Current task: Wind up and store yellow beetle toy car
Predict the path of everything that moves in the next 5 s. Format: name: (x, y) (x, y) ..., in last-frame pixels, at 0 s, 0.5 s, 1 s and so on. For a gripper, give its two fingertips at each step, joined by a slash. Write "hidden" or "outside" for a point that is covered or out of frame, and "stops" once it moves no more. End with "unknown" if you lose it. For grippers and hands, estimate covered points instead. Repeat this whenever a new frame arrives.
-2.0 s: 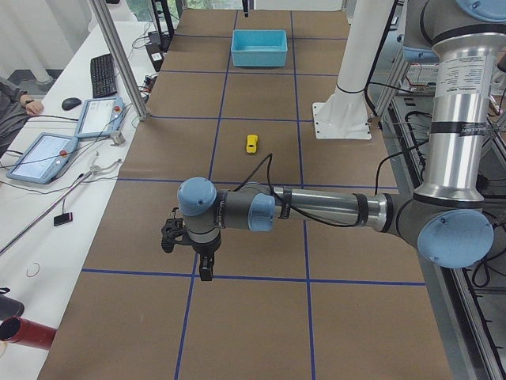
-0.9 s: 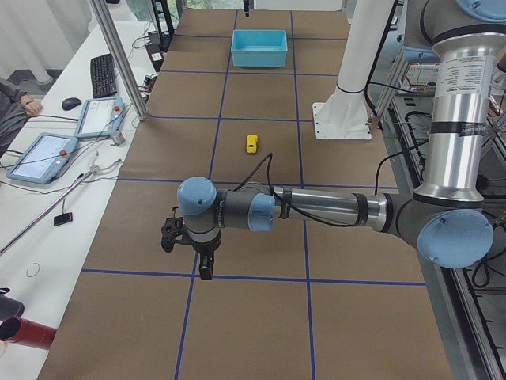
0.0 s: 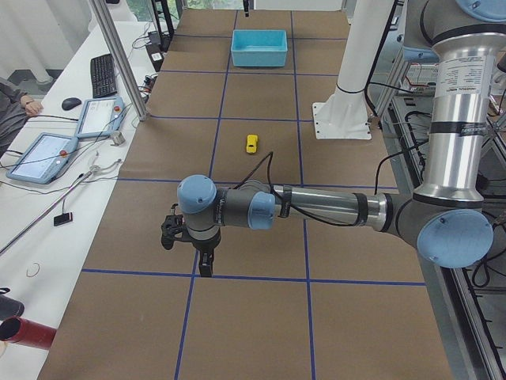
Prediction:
robot's left gripper: (209, 272)/(212, 244) (208, 272)/(211, 243) (202, 261)/(206, 234) (183, 196)/(192, 175) (202, 141)/(217, 128) (224, 124)/(242, 117) (234, 123)/(252, 118) (239, 133)/(257, 128) (242, 136)/(260, 132) (241, 138)/(259, 135) (240, 141)/(257, 138)

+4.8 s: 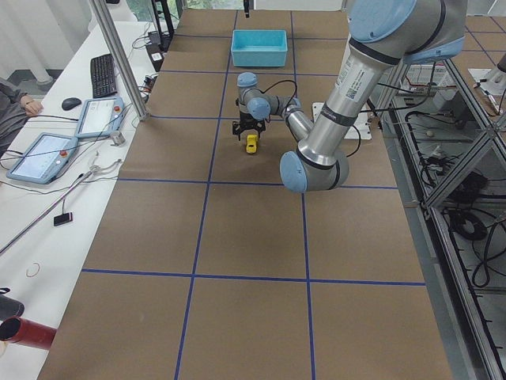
yellow beetle toy car: (251, 144) (251, 144) (251, 144) (251, 144) (251, 143) (251, 143) (250, 140) (248, 136) stops
robot's left gripper: (240, 140)/(258, 138) (241, 141)/(257, 139) (243, 141)/(255, 139) (243, 142)/(256, 140) (244, 143)/(255, 141) (249, 143)/(251, 143) (250, 138)/(252, 138) (247, 134)/(249, 134) stops

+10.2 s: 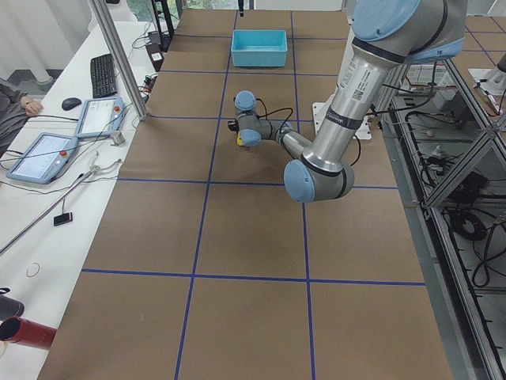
yellow beetle toy car: (242, 137) (242, 139) (242, 142) (242, 146) hidden hidden hidden hidden hidden (247, 101) (247, 101)
robot's left gripper: (242, 133)/(244, 133) (242, 135)/(244, 135) (242, 138)/(244, 138) (243, 141)/(244, 141) (242, 143)/(244, 143) (242, 146)/(244, 146) (240, 146)/(246, 146) (234, 146)/(252, 146) (233, 144)/(252, 144) (232, 145)/(251, 144) (218, 156)/(237, 151)

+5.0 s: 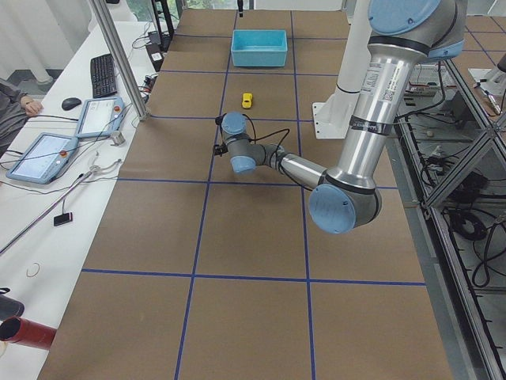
robot's left gripper: (219, 156)/(238, 151) (199, 176)/(218, 165) (198, 216)/(213, 197) (215, 257)/(224, 232) (231, 281)/(237, 253) (234, 293)/(237, 264) (229, 284)/(229, 255) (228, 272)/(226, 244) (233, 275)/(230, 246) (234, 278)/(232, 249) (235, 280)/(232, 251)
robot's right gripper: (242, 18)/(241, 11) (242, 18)/(241, 11) (241, 18)/(240, 11) (239, 19)/(237, 13) (237, 24)/(234, 17) (238, 30)/(232, 24) (248, 47)/(238, 42) (252, 65)/(239, 61) (256, 80)/(242, 76) (252, 87)/(237, 83) (248, 95)/(233, 92)

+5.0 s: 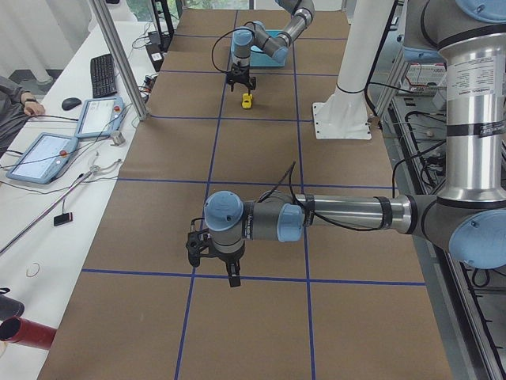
yellow beetle toy car: (247, 101) (247, 101) (247, 101) (248, 100) (251, 78) (254, 56) (257, 42) (258, 41) (258, 43) (258, 45) (258, 47)
robot's right gripper: (248, 95)/(233, 92) (251, 98)/(235, 95) (255, 101)/(239, 98) (255, 102)/(241, 99) (253, 93)/(245, 91) (257, 62)/(249, 60) (262, 39)/(254, 38) (262, 42)/(255, 41) (262, 45)/(256, 44) stops

